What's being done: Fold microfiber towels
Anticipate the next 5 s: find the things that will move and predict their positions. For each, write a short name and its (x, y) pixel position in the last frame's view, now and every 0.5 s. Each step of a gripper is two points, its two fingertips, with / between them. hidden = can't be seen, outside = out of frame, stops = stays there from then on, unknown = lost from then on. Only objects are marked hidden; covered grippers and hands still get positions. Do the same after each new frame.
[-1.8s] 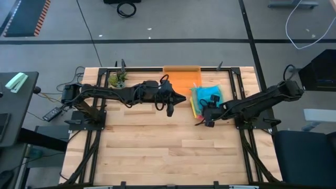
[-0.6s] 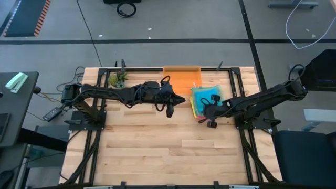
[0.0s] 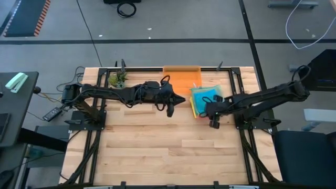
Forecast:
blue microfiber towel: (206, 101) (207, 101) (207, 101) (207, 101) (207, 101) (207, 101) (207, 101) (205, 101) (200, 103) (198, 103) (191, 79)
pale green microfiber towel: (208, 100) (208, 100) (208, 100) (208, 100) (208, 100) (208, 100) (208, 100) (207, 100) (201, 102) (199, 102) (192, 79)
pink microfiber towel: (208, 106) (208, 106) (208, 106) (208, 106) (208, 106) (208, 106) (208, 106) (207, 105) (201, 108) (198, 108) (191, 85)
yellow microfiber towel: (207, 104) (207, 104) (207, 104) (207, 104) (207, 104) (207, 104) (207, 104) (206, 103) (200, 106) (197, 106) (190, 82)
robot's left gripper: (185, 99)/(185, 100) (192, 100)/(192, 100) (189, 102)/(194, 101) (193, 103)/(200, 102) (191, 106)/(199, 105) (189, 107)/(198, 106) (190, 107)/(198, 106) (189, 108)/(197, 106) (189, 109)/(197, 107) (194, 107)/(195, 107) (188, 79)/(189, 79)
robot's right gripper: (207, 116)/(208, 112) (213, 111)/(217, 105) (220, 104)/(227, 101) (217, 96)/(225, 95) (215, 101)/(223, 99) (214, 101)/(222, 99) (215, 99)/(224, 97) (211, 103)/(220, 102) (205, 105)/(209, 105) (204, 104)/(206, 104) (195, 79)/(197, 78)

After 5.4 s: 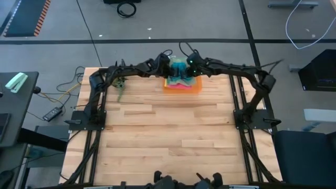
robot's left gripper: (175, 74)/(176, 74) (174, 75)/(177, 75) (166, 72)/(173, 71) (163, 57)/(168, 58) (162, 57)/(167, 58) (166, 62)/(170, 65) (174, 75)/(178, 75) (175, 80)/(179, 80) (179, 85)/(181, 85) (172, 78)/(175, 78) (172, 72)/(175, 73)
robot's right gripper: (186, 73)/(188, 72) (186, 73)/(188, 73) (188, 74)/(190, 73) (187, 74)/(192, 74) (189, 73)/(197, 72) (188, 73)/(196, 71) (203, 68)/(211, 66) (205, 69)/(213, 67) (205, 70)/(214, 68) stops

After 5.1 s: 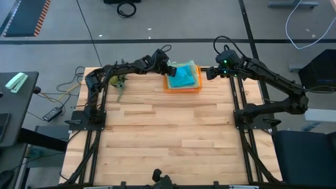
robot's left gripper: (172, 72)/(175, 73) (173, 74)/(175, 74) (173, 74)/(176, 75) (175, 74)/(175, 74) (170, 69)/(170, 69) (168, 70)/(170, 70) (176, 78)/(178, 80) (175, 85)/(176, 85) (172, 87)/(172, 87) (173, 75)/(173, 75) (171, 74)/(171, 75)
robot's right gripper: (206, 72)/(215, 70) (206, 73)/(215, 70) (206, 73)/(215, 70) (207, 71)/(216, 69) (207, 72)/(216, 69) (206, 73)/(214, 71) (194, 77)/(202, 75) (185, 71)/(185, 71) (187, 67)/(187, 67) (187, 80)/(187, 80) (192, 87)/(192, 87)

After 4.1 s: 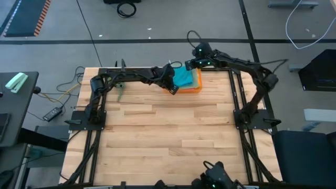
robot's left gripper: (172, 87)/(173, 87) (173, 74)/(173, 74) (171, 74)/(171, 74) (169, 64)/(170, 65) (161, 69)/(161, 69) (136, 79)/(136, 79) (124, 92)/(124, 92) (125, 98)/(125, 98) (128, 102)/(128, 102) (128, 104)/(128, 104) (128, 105)/(129, 107)
robot's right gripper: (188, 65)/(188, 65) (188, 81)/(188, 81) (191, 87)/(191, 87) (192, 78)/(192, 78) (200, 84)/(200, 84) (200, 94)/(200, 94) (206, 99)/(206, 99) (206, 102)/(206, 101) stops

